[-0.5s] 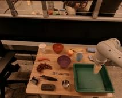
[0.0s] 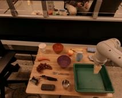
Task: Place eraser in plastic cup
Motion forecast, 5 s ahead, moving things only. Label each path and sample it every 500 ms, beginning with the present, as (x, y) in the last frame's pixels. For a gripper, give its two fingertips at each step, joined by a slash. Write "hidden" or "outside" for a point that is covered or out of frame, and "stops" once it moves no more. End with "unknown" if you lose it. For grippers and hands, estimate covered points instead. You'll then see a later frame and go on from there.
robot's right gripper: (95, 71)/(92, 57) (95, 71)/(92, 57) (95, 71)/(92, 57) (95, 71)/(92, 57) (95, 75)/(91, 60) (94, 78)/(89, 63) (92, 82)/(87, 66) (88, 86)/(83, 69) (83, 89)/(78, 72) (78, 92)/(73, 75) (74, 95)/(69, 77)

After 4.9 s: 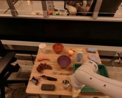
robot's right gripper: (75, 95)/(70, 76) (70, 96)/(66, 78) outside/(61, 80) outside/(57, 82) outside/(53, 83) outside/(51, 84) outside/(50, 84) outside/(49, 84) outside/(47, 84) outside/(47, 83) (50, 97)/(48, 82)

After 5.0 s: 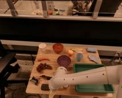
dark rectangular eraser: (48, 87) (48, 88) (48, 88) (48, 88) (48, 89) (48, 89) (48, 90) (48, 90) (48, 90) stops
robot's right gripper: (50, 97)/(48, 82) (49, 95)/(47, 80) (49, 96)/(48, 81) (49, 95)/(48, 83) (49, 93)/(49, 86) (49, 91)/(49, 89) (50, 95)/(49, 86) outside/(49, 83) stops

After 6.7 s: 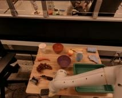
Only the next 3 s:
dark rectangular eraser: (47, 92) (48, 91) (48, 89) (50, 85) (56, 81) (61, 77) (65, 74)
robot's right gripper: (49, 94)/(48, 90) (49, 92)/(49, 91) (49, 88)/(49, 87) (53, 84)/(52, 83) (62, 82)/(62, 81) (63, 78)/(63, 77) (67, 73)/(67, 72)

